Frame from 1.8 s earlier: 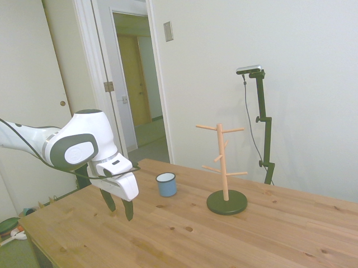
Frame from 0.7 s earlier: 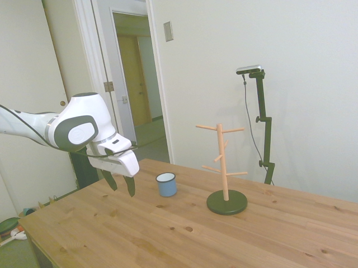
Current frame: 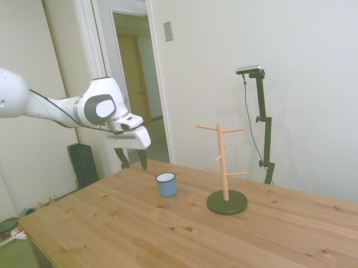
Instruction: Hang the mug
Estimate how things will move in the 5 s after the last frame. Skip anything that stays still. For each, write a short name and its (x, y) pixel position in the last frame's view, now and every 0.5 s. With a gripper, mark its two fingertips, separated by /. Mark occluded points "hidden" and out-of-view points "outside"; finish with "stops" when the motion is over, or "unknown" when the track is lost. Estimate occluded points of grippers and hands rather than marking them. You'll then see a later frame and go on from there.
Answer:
gripper: (145, 168)/(129, 166) (151, 169)/(136, 168) (157, 167)/(143, 167) (160, 172)/(146, 171) (161, 175)/(148, 174) (163, 177)/(149, 177) (164, 178)/(150, 177) (162, 180)/(153, 179) (160, 182)/(157, 181) (160, 184)/(160, 184) (163, 177)/(163, 177)

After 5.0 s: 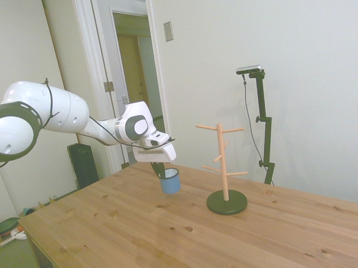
blue enamel mug: (170, 181) (169, 165) (174, 151) (179, 137) (182, 132) (185, 133) (187, 134) stops
gripper: (163, 177)/(163, 177) (162, 160)/(162, 160) (163, 141)/(163, 141) (170, 135)/(170, 135) (174, 131)/(174, 131) (177, 131)/(177, 131) (180, 133)/(180, 133) (180, 134)/(180, 134) (180, 131)/(180, 131) stops

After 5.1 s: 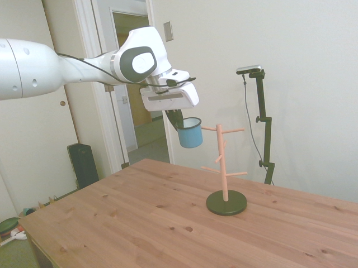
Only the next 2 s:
blue enamel mug: (190, 133) (194, 135) (198, 137) (202, 141) (205, 143)
gripper: (181, 131)/(181, 131) (186, 134)/(186, 134) (189, 135)/(189, 135) (192, 135)/(188, 135) (185, 146)/(172, 144)

